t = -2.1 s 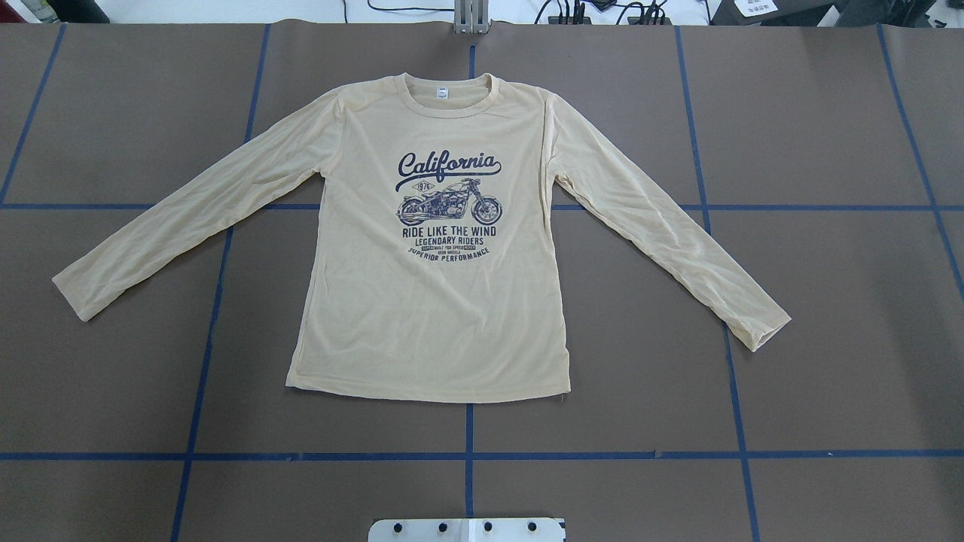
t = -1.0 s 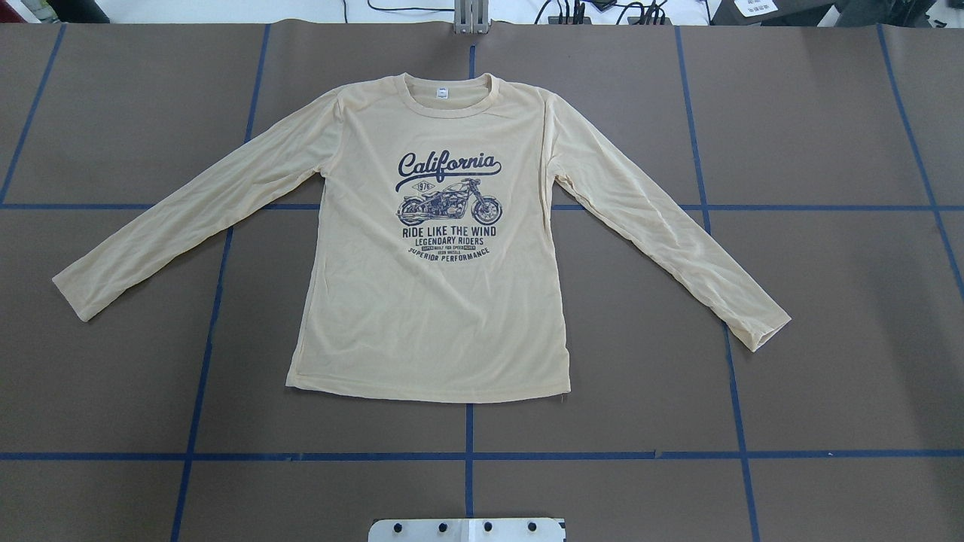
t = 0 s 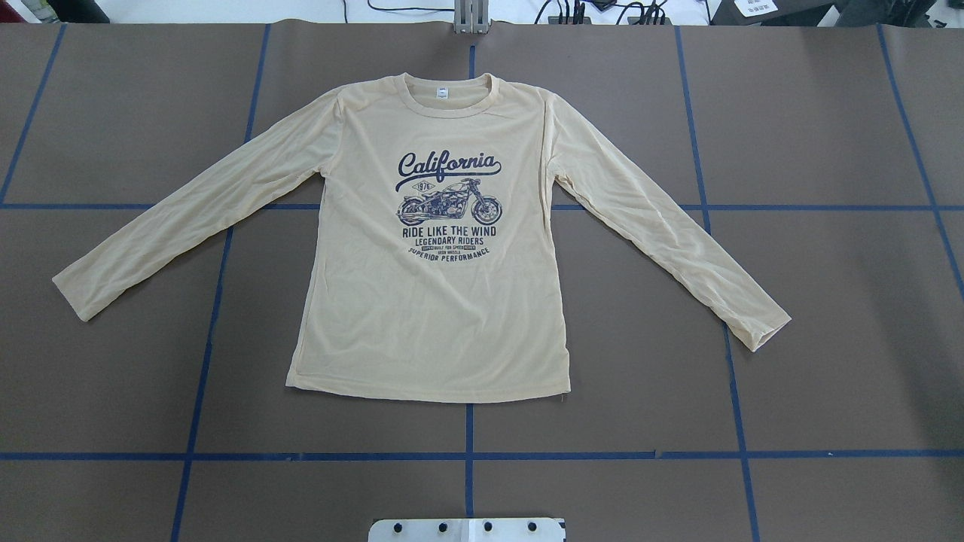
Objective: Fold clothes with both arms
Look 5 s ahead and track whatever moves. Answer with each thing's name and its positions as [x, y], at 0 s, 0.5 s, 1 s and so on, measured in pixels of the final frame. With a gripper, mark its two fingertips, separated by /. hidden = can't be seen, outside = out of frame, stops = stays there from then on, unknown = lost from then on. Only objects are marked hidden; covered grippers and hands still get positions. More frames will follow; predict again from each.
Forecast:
robot's right gripper: outside [915, 219]/outside [789, 270]/[842, 270] [735, 314]/[789, 314] [732, 333]/[769, 331] [736, 340]/[761, 338] [738, 345]/[763, 342] [751, 340]/[753, 340] [763, 302]/[763, 302] [705, 232]/[705, 232] [616, 174]/[616, 174]

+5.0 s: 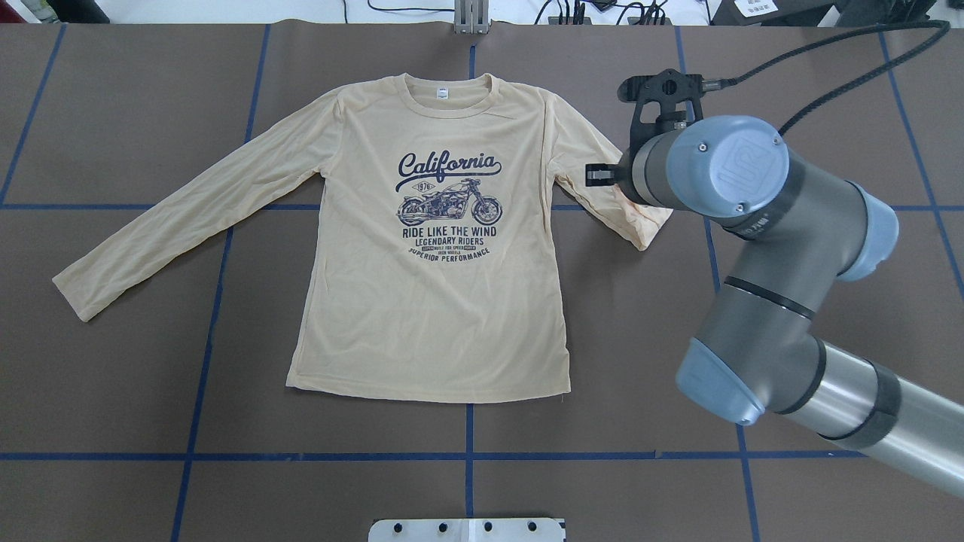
cream long-sleeve shirt: [420, 230] [411, 230] [403, 230] [399, 232] stops
robot's right gripper: [614, 172]/[614, 172] [510, 112]/[511, 112] [405, 65]/[405, 65] [328, 49]/[329, 49] [298, 91]/[298, 91] [285, 98]/[321, 96] [271, 89]/[334, 90] [342, 101]/[406, 100] [535, 125]/[598, 112] [790, 150]/[849, 123] [913, 166]/outside

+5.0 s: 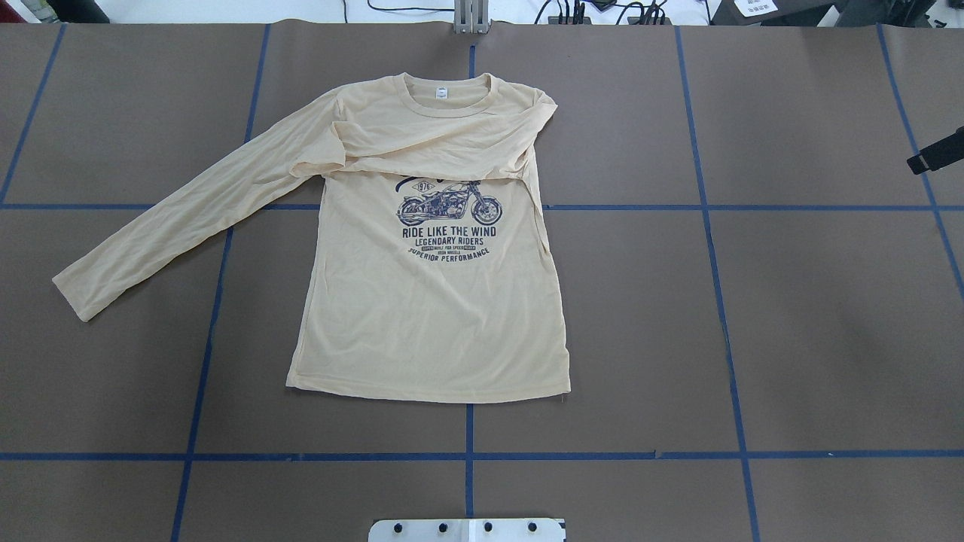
robot's left gripper: outside outside/[44, 204] [33, 230]/[72, 238] [40, 248]/[68, 254] [48, 258]/[75, 264] [54, 273]/[74, 278] [53, 278]/[74, 283] [54, 280]/[72, 284] [65, 282]/[65, 282] [75, 268]/[75, 268] [139, 198]/[139, 198]

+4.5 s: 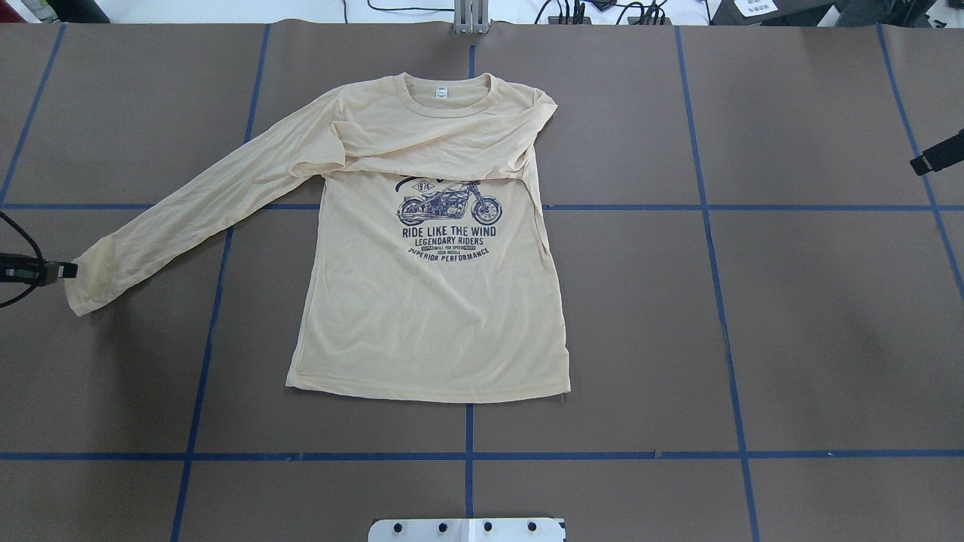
cream long-sleeve shirt: [398, 236] [407, 236] [416, 235] [421, 234] [427, 235] stops
robot's left gripper: [75, 272]/[75, 272] [129, 207]/[130, 207] [230, 123]/[230, 123] [328, 56]/[328, 56] [435, 49]/[435, 49] [504, 88]/[504, 88] [519, 89]/[520, 89] [542, 105]/[562, 99] [524, 117]/[579, 105] [440, 159]/[500, 155] [314, 213]/[379, 216]
robot's right gripper: [917, 167]/outside [915, 167]/outside [915, 169]/outside [914, 169]/outside [915, 169]/outside [915, 170]/outside [915, 170]/outside [916, 171]/outside [911, 170]/outside [854, 182]/[912, 164] [746, 235]/[809, 228]

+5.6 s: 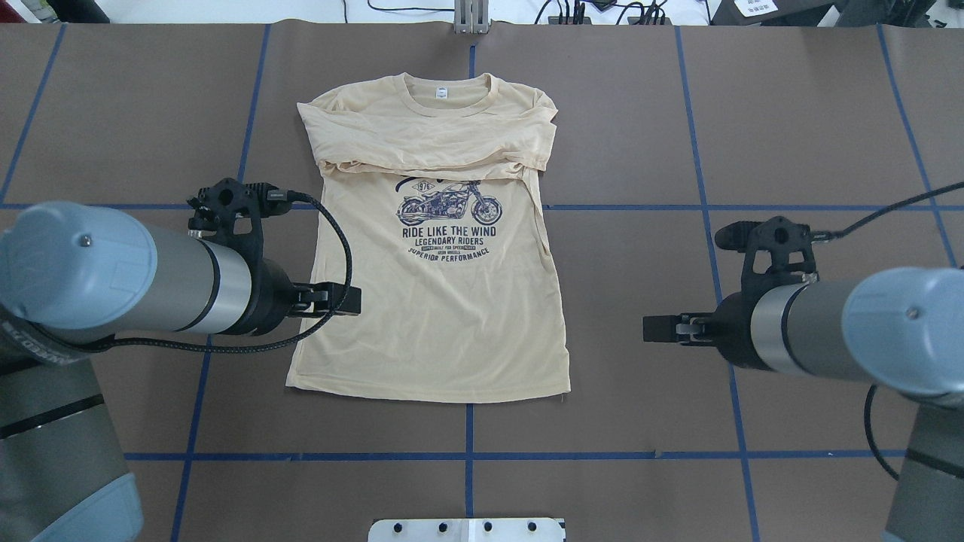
robot's left gripper: [289, 303]/[354, 302] [263, 345]/[323, 345] [266, 351]/[316, 350] [272, 362]/[319, 362] [280, 366]/[317, 366] [288, 370]/[312, 370] [290, 370]/[308, 371] [291, 373]/[309, 373] [293, 376]/[308, 377] [300, 379]/[301, 379] [302, 379]/[303, 379]
robot's right gripper: [652, 327]/[718, 327] [616, 373]/[682, 374] [615, 372]/[680, 374] [616, 370]/[681, 371] [616, 370]/[681, 371] [616, 369]/[681, 371] [616, 369]/[682, 370] [616, 370]/[681, 371] [616, 370]/[681, 371] [611, 369]/[676, 370] [560, 370]/[621, 370]

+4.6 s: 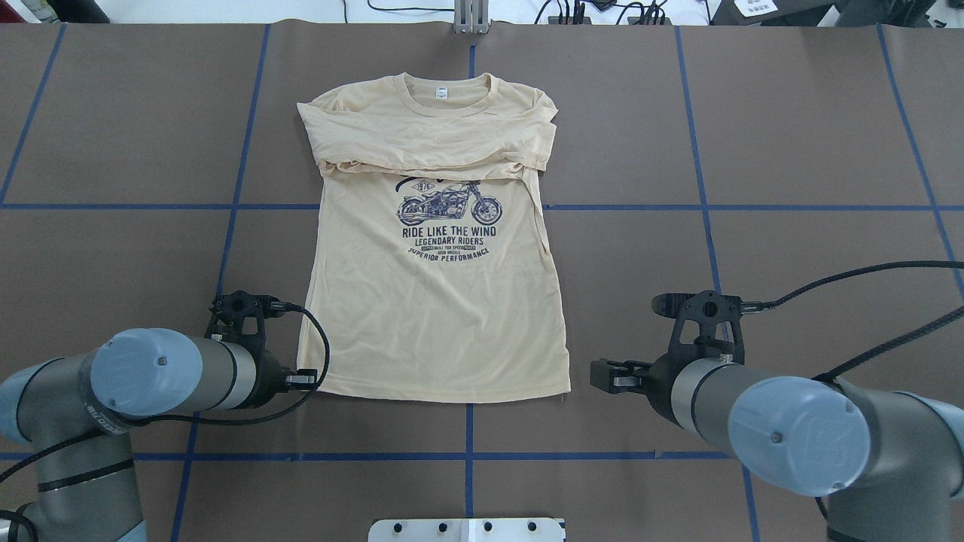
cream long-sleeve shirt: [431, 239] [431, 239] [431, 239] [431, 239] [431, 239] [431, 239] [431, 239] [432, 265] [435, 308] [437, 345] [435, 314]
robot's left gripper: [301, 379]/[302, 379] [302, 379]/[303, 379] [303, 380]/[304, 380] [303, 380]/[304, 380] [303, 380]/[304, 380] [302, 380]/[303, 380] [303, 380]/[304, 380] [298, 387]/[299, 387] [275, 451]/[276, 452] [276, 493]/[277, 493] [293, 426]/[294, 426]
robot's right gripper: [604, 367]/[668, 368] [553, 373]/[613, 373] [555, 378]/[596, 377] [560, 381]/[589, 380] [555, 382]/[582, 381] [557, 384]/[574, 383] [564, 384]/[565, 384] [575, 388]/[576, 388] [615, 441]/[617, 441] [620, 452]/[621, 452] [581, 374]/[582, 374]

